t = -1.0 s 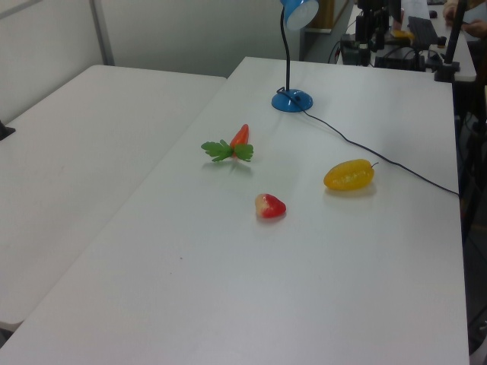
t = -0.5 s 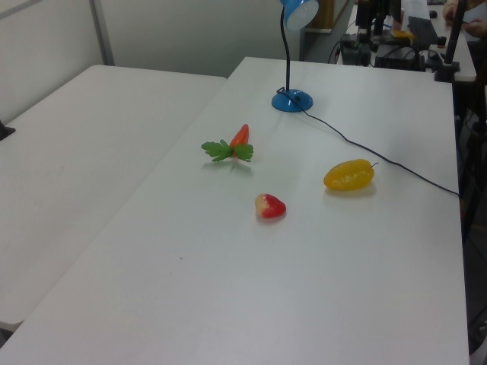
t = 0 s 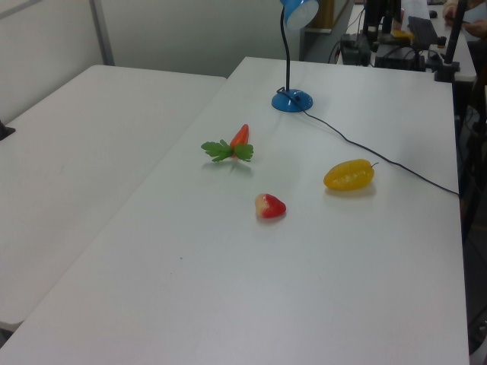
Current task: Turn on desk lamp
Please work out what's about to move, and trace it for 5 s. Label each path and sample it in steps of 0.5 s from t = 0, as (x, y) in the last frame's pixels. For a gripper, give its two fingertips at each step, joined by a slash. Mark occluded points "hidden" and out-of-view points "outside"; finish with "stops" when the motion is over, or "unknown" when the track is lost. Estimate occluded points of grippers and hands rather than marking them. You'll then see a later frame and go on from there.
gripper: (385, 32)/(372, 40) (379, 40)/(370, 45) (370, 48)/(370, 49) (350, 62)/(350, 62) (325, 80)/(324, 80) (317, 80)/(316, 80) (308, 81)/(308, 81) (304, 85)/(303, 85) (301, 92)/(301, 92) (299, 95)/(298, 95) (297, 94)/(297, 94)

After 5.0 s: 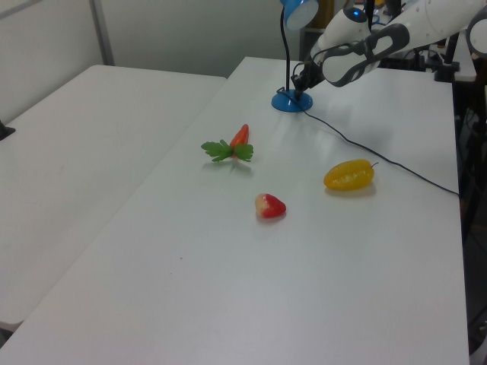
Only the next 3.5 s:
gripper: (297, 94)/(297, 94) (297, 95)/(296, 95) (297, 92)/(296, 92) (299, 93)/(296, 94) (323, 98)/(320, 100) (366, 81)/(363, 85) (384, 46)/(373, 54) (379, 43)/(366, 51)

